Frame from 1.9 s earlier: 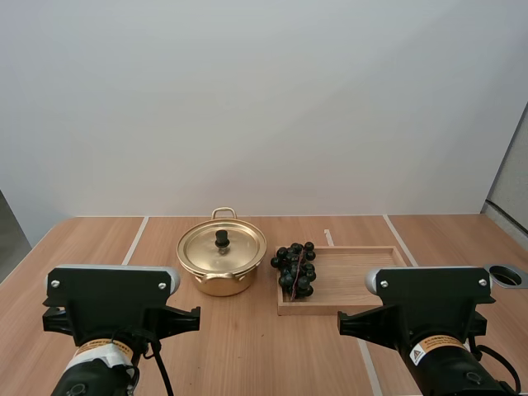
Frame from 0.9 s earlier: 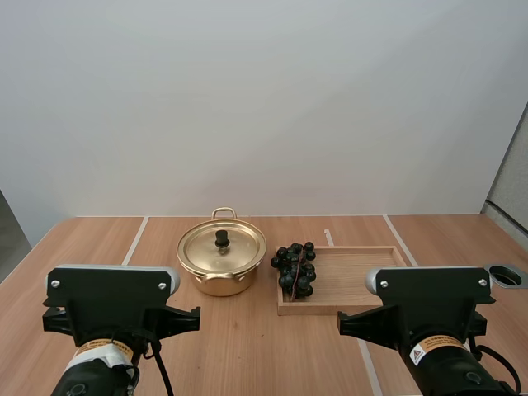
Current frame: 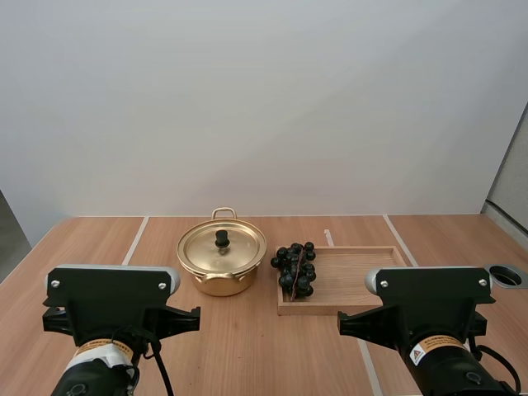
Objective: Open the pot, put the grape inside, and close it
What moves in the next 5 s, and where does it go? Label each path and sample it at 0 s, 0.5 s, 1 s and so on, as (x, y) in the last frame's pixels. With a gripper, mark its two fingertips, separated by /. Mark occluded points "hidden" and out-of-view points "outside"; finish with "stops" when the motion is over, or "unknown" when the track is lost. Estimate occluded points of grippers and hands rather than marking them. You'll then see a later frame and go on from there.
robot's left gripper: (144, 284)/(144, 284) (144, 284)/(144, 284) (118, 189)/(118, 189) (97, 117)/(97, 117) (114, 109)/(114, 109) (141, 152)/(141, 152) (148, 162)/(148, 162) (129, 139)/(166, 165) (152, 163)/(186, 187) (207, 182)/(236, 205) (215, 219)/(241, 239)
robot's right gripper: (390, 295)/(390, 295) (390, 288)/(390, 288) (414, 196)/(414, 196) (436, 109)/(436, 109) (406, 97)/(406, 97) (354, 142)/(354, 142) (326, 155)/(326, 155) (308, 160)/(342, 148) (321, 163)/(359, 148) (330, 165)/(370, 150) (331, 166)/(370, 152)

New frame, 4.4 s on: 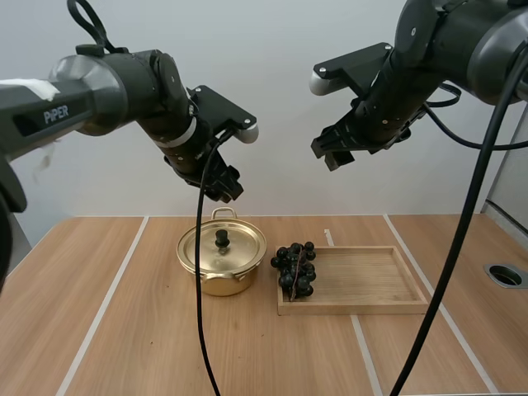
gold pot lid with black knob: (222, 246) (222, 246) (222, 246) (222, 246) (224, 246) (222, 237) (218, 169) (167, 87) (123, 19) (135, 3) hidden
robot's left gripper: (201, 175)/(230, 198) (215, 214)/(241, 234) (216, 229)/(241, 248) (216, 229)/(242, 248) (223, 234)/(233, 241) (221, 222)/(232, 229) (215, 151)/(227, 158) (171, 72)/(186, 84) outside outside outside
robot's right gripper: (330, 163)/(369, 148) (331, 166)/(370, 152) (331, 166)/(370, 152) (331, 167)/(370, 153) (331, 172)/(371, 157) (325, 177)/(365, 164) (308, 177)/(348, 169) (302, 219)/(340, 213) (284, 237)/(320, 232) (282, 253)/(315, 249) (286, 276)/(319, 271)

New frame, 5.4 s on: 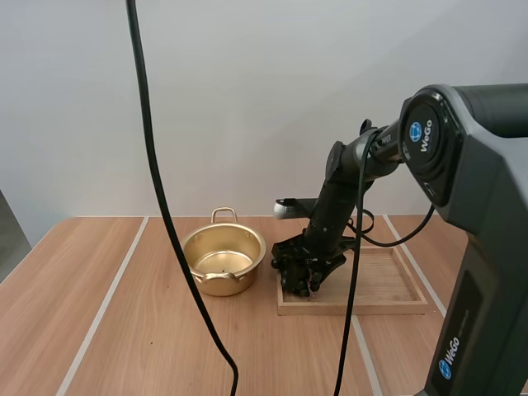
bunch of dark grapes: (296, 271) (299, 270) (304, 246) (296, 227) (275, 217) (242, 226) (233, 228) (225, 241) (222, 251) (222, 257) (223, 259)
robot's right gripper: (290, 285)/(317, 281) (295, 283)/(312, 281) (303, 247)/(320, 242) (310, 206)/(326, 201) (281, 203)/(295, 200) (243, 219)/(255, 214) (234, 217)/(244, 212) (230, 231)/(240, 226) (220, 252)/(229, 247) (223, 264)/(232, 259) (229, 263)/(238, 258)

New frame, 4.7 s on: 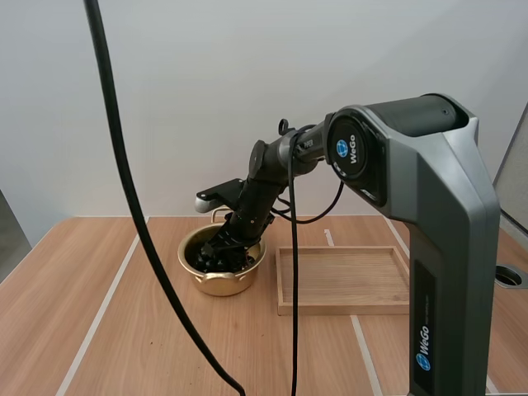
gold pot lid with black knob: hidden hidden hidden hidden hidden hidden hidden hidden hidden (218, 136) (217, 166)
robot's left gripper: outside outside outside outside outside outside outside outside (205, 67)/(222, 73) (210, 121)/(224, 127) (215, 166)/(229, 171)
robot's right gripper: (225, 264)/(234, 259) (228, 264)/(243, 255) (225, 262)/(246, 250) (227, 242)/(247, 229) (236, 217)/(257, 205) (303, 155)/(329, 146) (352, 97)/(384, 91) (379, 57)/(379, 57) (380, 51)/(381, 51) stops

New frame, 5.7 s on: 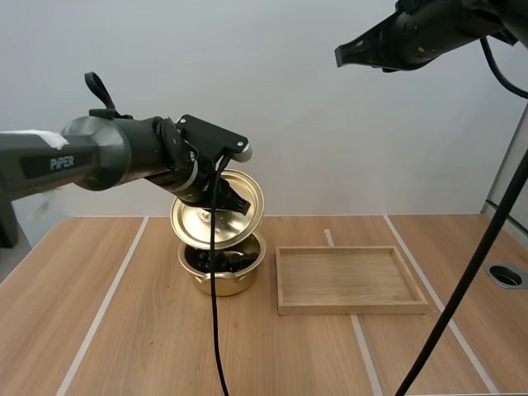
gold pot lid with black knob: (217, 210) (217, 224) (216, 238) (217, 246) (219, 245) stops
robot's left gripper: (212, 198)/(225, 204) (214, 224)/(227, 230) (215, 233)/(227, 239) (215, 232)/(227, 238) (219, 231)/(230, 237) (218, 231)/(231, 238) (210, 216)/(240, 232) (208, 114)/(243, 133) (217, 73)/(219, 74) (203, 33)/(203, 33) outside
robot's right gripper: (378, 58)/(378, 58) (378, 60)/(378, 60) (378, 60)/(378, 60) (373, 60)/(373, 60) (373, 60)/(373, 60) (373, 60)/(373, 60) (372, 61)/(372, 61) (371, 66)/(371, 66) (369, 69)/(369, 69) (362, 65)/(362, 65) (361, 73)/(361, 73)

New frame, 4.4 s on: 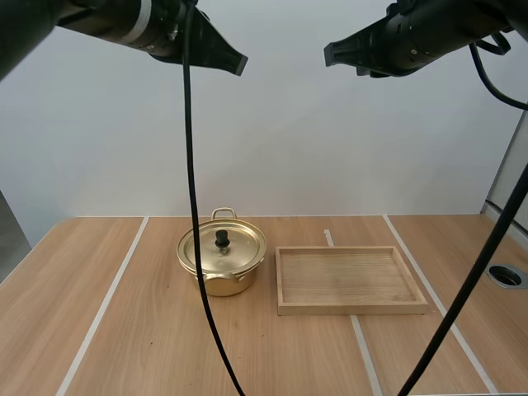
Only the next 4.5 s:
robot's left gripper: (207, 45)/(207, 45) outside (135, 36)/(135, 36) (134, 167)/(134, 167) (149, 225)/(149, 225) (162, 272)/(162, 272) (163, 278)/(163, 278) (153, 270)/(153, 270) (151, 283)/(151, 283) (151, 284)/(152, 284)
robot's right gripper: (364, 66)/(364, 66) (360, 68)/(360, 68) (364, 108)/(364, 108) (363, 183)/(363, 183) (368, 225)/(368, 225) (367, 270)/(367, 270) (368, 284)/(368, 284) (377, 292)/(377, 292) (378, 290)/(378, 290) (377, 281)/(377, 281)

